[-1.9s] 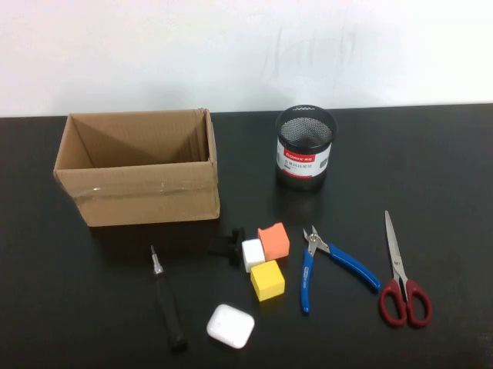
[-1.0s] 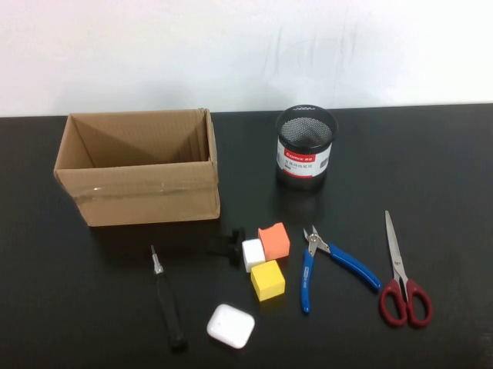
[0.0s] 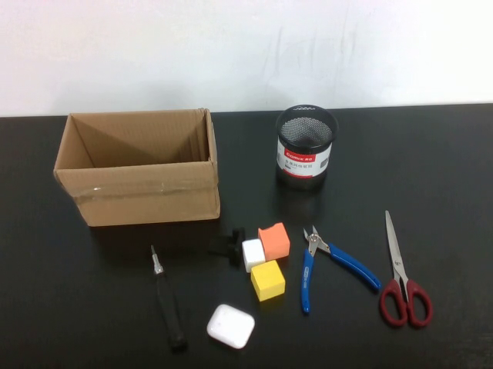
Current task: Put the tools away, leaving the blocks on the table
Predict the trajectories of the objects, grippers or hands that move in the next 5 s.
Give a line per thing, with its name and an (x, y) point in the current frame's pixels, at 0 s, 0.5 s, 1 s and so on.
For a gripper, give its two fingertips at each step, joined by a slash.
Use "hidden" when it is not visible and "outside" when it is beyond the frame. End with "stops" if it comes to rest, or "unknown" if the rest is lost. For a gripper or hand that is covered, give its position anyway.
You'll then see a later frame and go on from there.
red-handled scissors: (403, 281) (403, 281) (403, 281) (403, 281) (403, 281) (403, 281) (403, 281) (407, 278) (399, 192) (290, 127) (197, 83)
robot's right gripper: outside outside outside outside (417, 190)/(442, 188) (399, 220)/(422, 219) (382, 235)/(404, 235) (397, 234)/(398, 234) (387, 105)/(387, 105) (258, 2)/(258, 2) outside

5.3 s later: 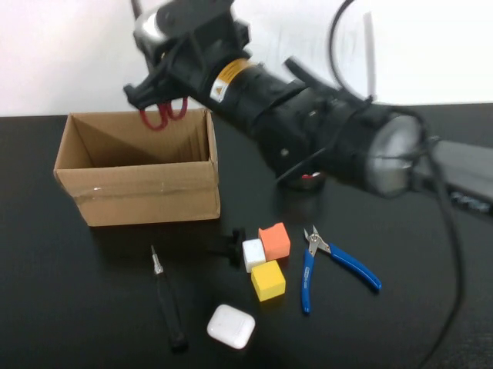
red-handled scissors: (156, 75) (136, 145) (130, 161) (128, 163) stops
blue-handled pliers: (330, 266) (330, 266) (330, 266) (330, 266) (330, 266) (330, 266) (330, 266) (308, 230) (271, 170) (233, 110) (183, 109)
robot's right gripper: outside (120, 37)/(134, 29) (133, 21)/(149, 11) (314, 80)/(329, 70) (366, 228)/(377, 219) (361, 265)/(370, 254) (340, 238)/(356, 220) (353, 261)/(353, 261) (337, 187)/(337, 187) (242, 65)/(243, 64) (157, 34)/(157, 34)

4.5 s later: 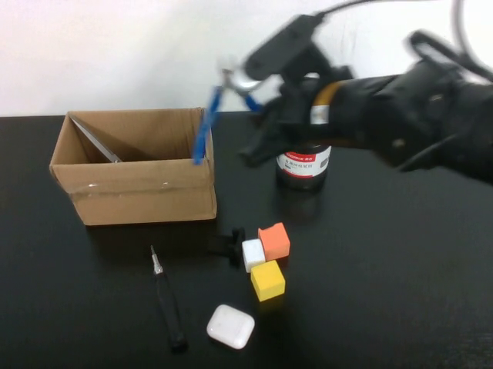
blue-handled pliers: (233, 110) (183, 109) (133, 108) (127, 110) (154, 103) (206, 30) (166, 16) (182, 68) (208, 76) (180, 74) (153, 71)
robot's right gripper: (242, 65)/(243, 64) (157, 34)/(157, 34) (132, 82)/(133, 81) (135, 81)/(135, 80) (181, 116)/(181, 116) (230, 10)/(231, 10) (183, 8)/(184, 8) (227, 81)/(227, 81) (230, 95)/(230, 95) (187, 105)/(188, 105) (182, 81)/(182, 81)

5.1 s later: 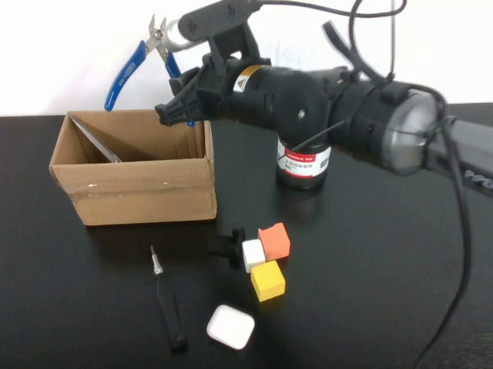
blue-handled pliers: (153, 72) (140, 90) (130, 109) (131, 129) (132, 149) (132, 157) stops
robot's right gripper: (181, 82)/(181, 82) (163, 92)/(164, 92) (151, 109)/(160, 101) (142, 112)/(158, 99) (219, 71)/(219, 70) (402, 55)/(403, 55) (477, 142)/(478, 142) outside outside outside outside

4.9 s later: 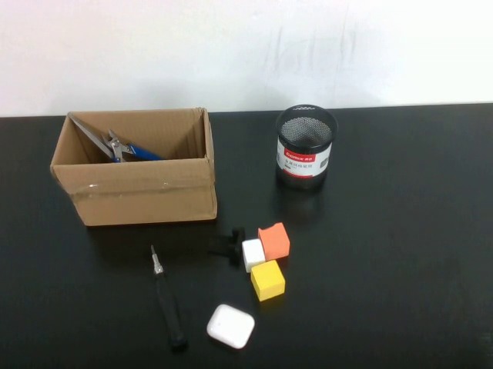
robot's left gripper: outside outside outside outside outside outside (1, 268)/(2, 268) (130, 280)/(130, 280) (154, 300)/(158, 299) (128, 280)/(155, 269) (135, 285)/(163, 277)

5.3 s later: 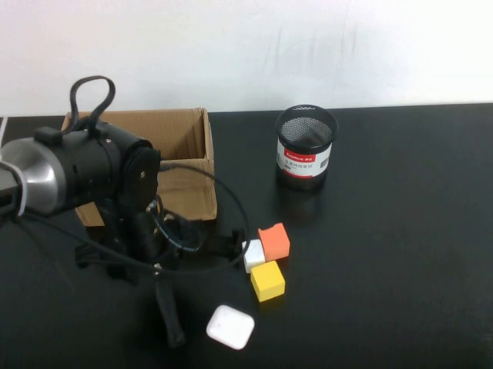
black-handled screwdriver: (166, 301) (166, 301) (173, 294) (234, 204) (295, 115) (313, 103) (309, 107) (305, 121) (303, 129) stops
robot's left gripper: (142, 277)/(169, 271) (151, 289)/(177, 284) (170, 289)/(183, 288) (266, 136)/(279, 142) (314, 57)/(327, 63) (313, 90)/(325, 95) (310, 93)/(321, 98) (302, 80)/(329, 90) outside (76, 122)/(76, 122) outside

